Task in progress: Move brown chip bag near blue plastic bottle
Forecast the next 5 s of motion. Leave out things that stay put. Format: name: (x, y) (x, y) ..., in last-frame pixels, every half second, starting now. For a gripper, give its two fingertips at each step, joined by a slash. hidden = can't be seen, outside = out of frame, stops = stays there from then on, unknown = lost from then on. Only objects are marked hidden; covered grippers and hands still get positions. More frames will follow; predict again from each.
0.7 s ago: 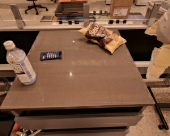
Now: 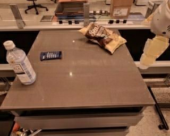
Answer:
robot gripper with yellow fingers: (143, 67)/(142, 23) (131, 57)/(135, 21) (120, 48)/(127, 18) (111, 42)/(122, 17) (108, 44)/(119, 22) (101, 46)/(111, 25) (98, 46)/(107, 27) (97, 46)/(106, 28) (98, 44)/(105, 30) (98, 43)/(103, 32) (100, 40)/(102, 35)

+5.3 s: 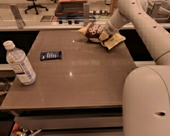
brown chip bag: (102, 36) (102, 35) (102, 34) (102, 34) (100, 34) (93, 40) (84, 47) (75, 56) (69, 64) (68, 64) (69, 68)
robot gripper with yellow fingers: (100, 40)/(102, 35) (101, 39)/(103, 34) (102, 37)/(105, 32) (103, 36)/(105, 31) (101, 37)/(104, 31) (96, 43)/(98, 37) (88, 50)/(91, 44) (81, 60)/(83, 53) (75, 68)/(77, 61) (74, 68)/(76, 60) (71, 75)/(79, 53)

